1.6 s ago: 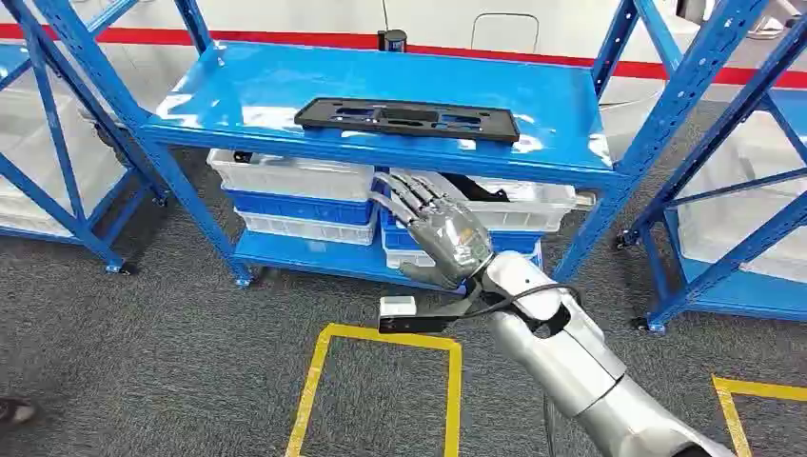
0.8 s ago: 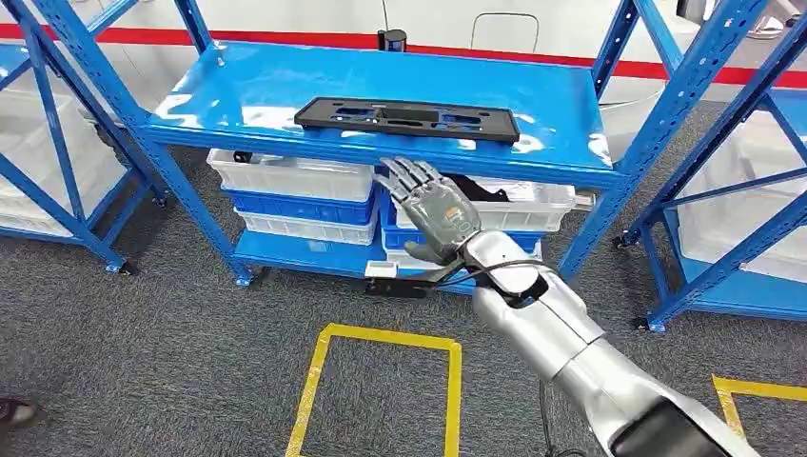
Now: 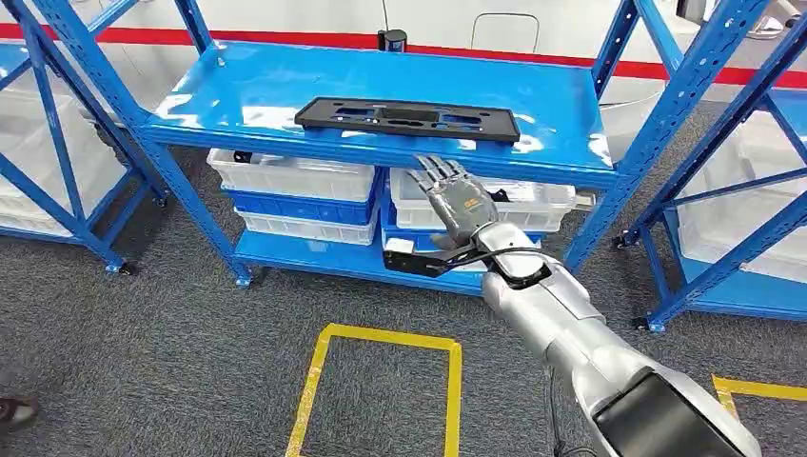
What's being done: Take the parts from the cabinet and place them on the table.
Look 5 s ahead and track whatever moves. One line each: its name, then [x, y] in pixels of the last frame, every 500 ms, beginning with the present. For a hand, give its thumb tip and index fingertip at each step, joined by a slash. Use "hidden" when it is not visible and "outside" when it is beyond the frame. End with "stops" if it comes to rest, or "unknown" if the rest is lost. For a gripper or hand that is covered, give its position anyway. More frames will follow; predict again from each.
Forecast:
black plastic license plate holder: [407, 119] [407, 119] [407, 119] [407, 119] [407, 119] [407, 119] [407, 119] [404, 120] [396, 122] [398, 134] [409, 152]
right robot hand: [432, 237]/[410, 173] [477, 223]/[469, 153] [505, 216]/[506, 144] [509, 221]/[511, 150] [484, 223]/[478, 154] [483, 224]/[476, 155] [482, 224]/[475, 155] stops

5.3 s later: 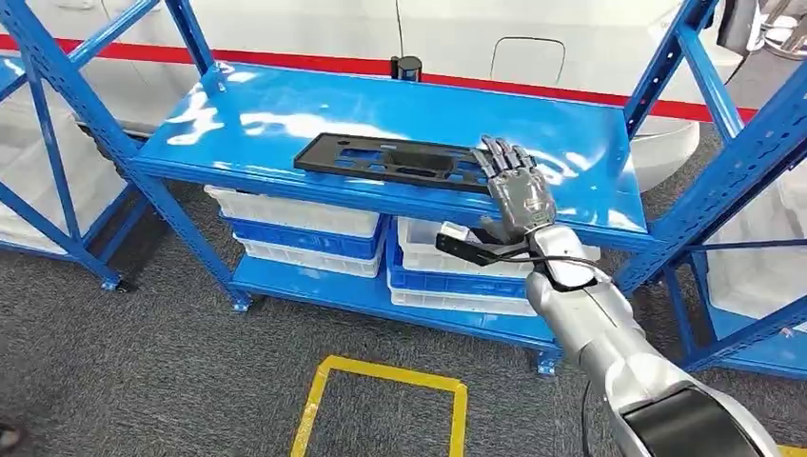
black plastic license plate holder: [415, 164] [430, 173] [444, 182] [459, 191] stops
right robot hand: [483, 222]/[474, 150] [481, 224]/[472, 154] [479, 226]/[469, 158] [477, 228]/[467, 162] [469, 234]/[457, 168] [452, 234]/[435, 165] [439, 227]/[422, 160] [435, 231]/[417, 164] [436, 239]/[420, 173] [445, 239]/[430, 174] [452, 225]/[442, 157]

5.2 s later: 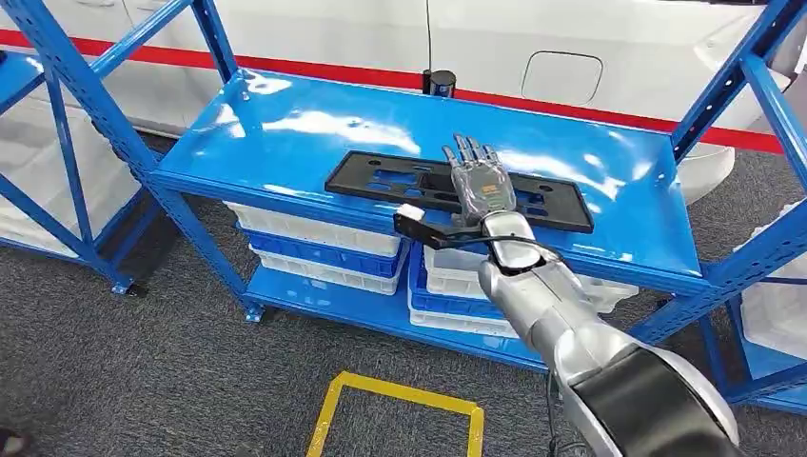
black plastic license plate holder: [459, 191] [459, 191] [460, 194] [461, 206] [457, 166] [452, 112] [447, 59] [464, 57] [485, 75] [493, 79] [516, 84]
right robot hand: [454, 217]/[445, 148] [455, 225]/[443, 157] [452, 222]/[442, 180] [449, 224]/[437, 191] [451, 193]/[440, 156] [453, 153]/[444, 109] [456, 113]/[448, 62] [478, 119]/[471, 60] [494, 125]/[489, 77] [500, 130]/[495, 83] [518, 134]/[513, 85]

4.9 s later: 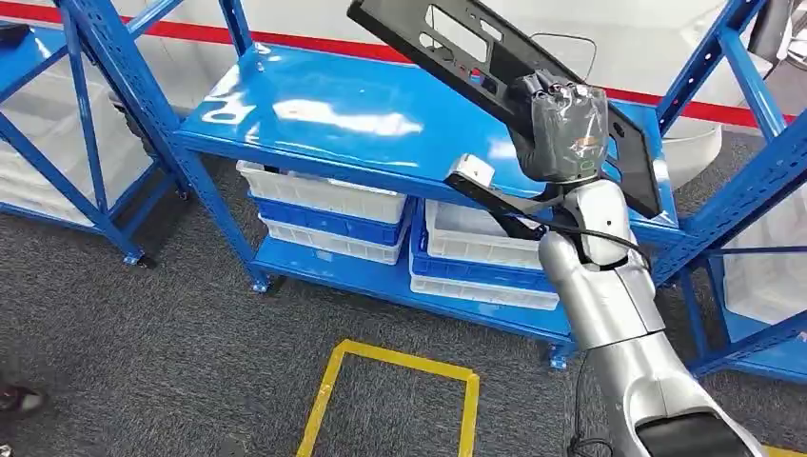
black plastic license plate holder: [514, 83] [521, 85] [528, 90] [528, 85] [528, 80] [532, 84] [537, 89] [552, 104] [550, 110] [552, 114] [562, 125]
right robot hand: [517, 134]/[512, 86] [522, 133]/[520, 83] [530, 135]/[527, 86] [531, 135]/[529, 83] [532, 134]/[532, 80] [536, 137]/[536, 85] [540, 142]/[540, 92] [553, 151]/[552, 104] [551, 155]/[549, 107] [555, 162]/[553, 114] [566, 178]/[565, 130]

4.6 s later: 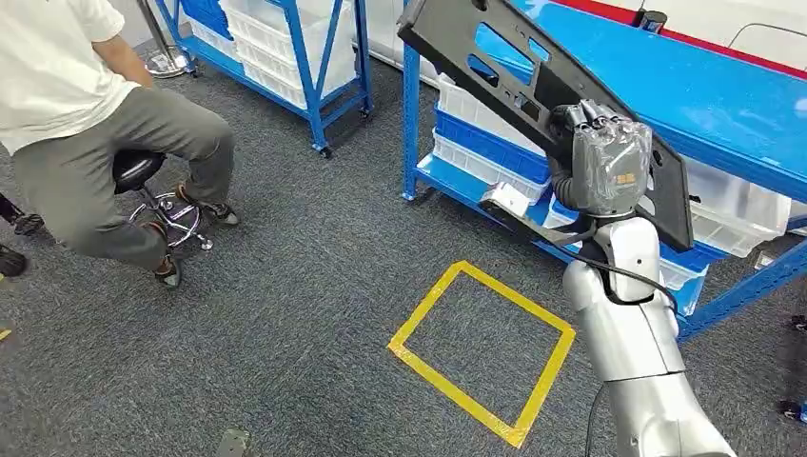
black plastic license plate holder: [552, 115] [564, 128] [577, 140] [584, 154] [586, 170] [561, 165] [531, 156] [486, 144] [486, 151] [539, 179] [566, 193]
right robot hand: [556, 164]/[555, 116] [568, 182]/[567, 133] [580, 200]/[579, 150] [587, 217]/[586, 168] [587, 232]/[585, 186] [565, 228]/[562, 181] [539, 219]/[533, 170] [504, 207]/[492, 156] [503, 212]/[492, 160] [547, 236]/[541, 187] [574, 250]/[565, 202]
seated person's hand with wristwatch: outside outside outside [369, 123]/[377, 131] [414, 136]/[419, 146] [445, 142]/[451, 152] [490, 139]/[496, 149] [524, 158]/[528, 168] [551, 174]/[555, 186] [578, 184]/[580, 197] [614, 199]/[613, 213]

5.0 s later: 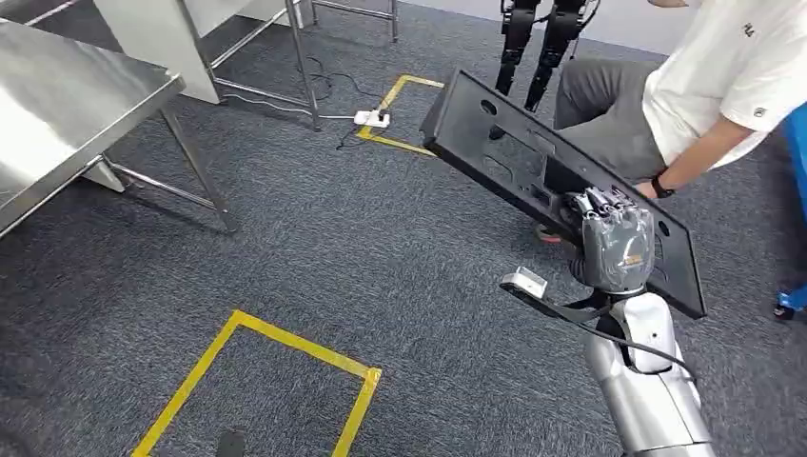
black plastic license plate holder: [566, 193] [573, 184] [579, 174] [570, 157] [571, 167] [562, 168] [552, 169] [545, 171] [547, 176] stops
right robot hand: [574, 250]/[565, 202] [576, 241]/[569, 193] [578, 231]/[572, 183] [572, 215]/[565, 168] [571, 220]/[565, 174] [564, 221]/[555, 176] [557, 221]/[545, 177] [552, 223]/[538, 179] [554, 230]/[541, 184] stops
seated person's hand with wristwatch: [614, 199]/[613, 213] [669, 231]/[668, 246] [723, 262]/[722, 279] [772, 298]/[765, 312] outside outside outside outside outside outside outside

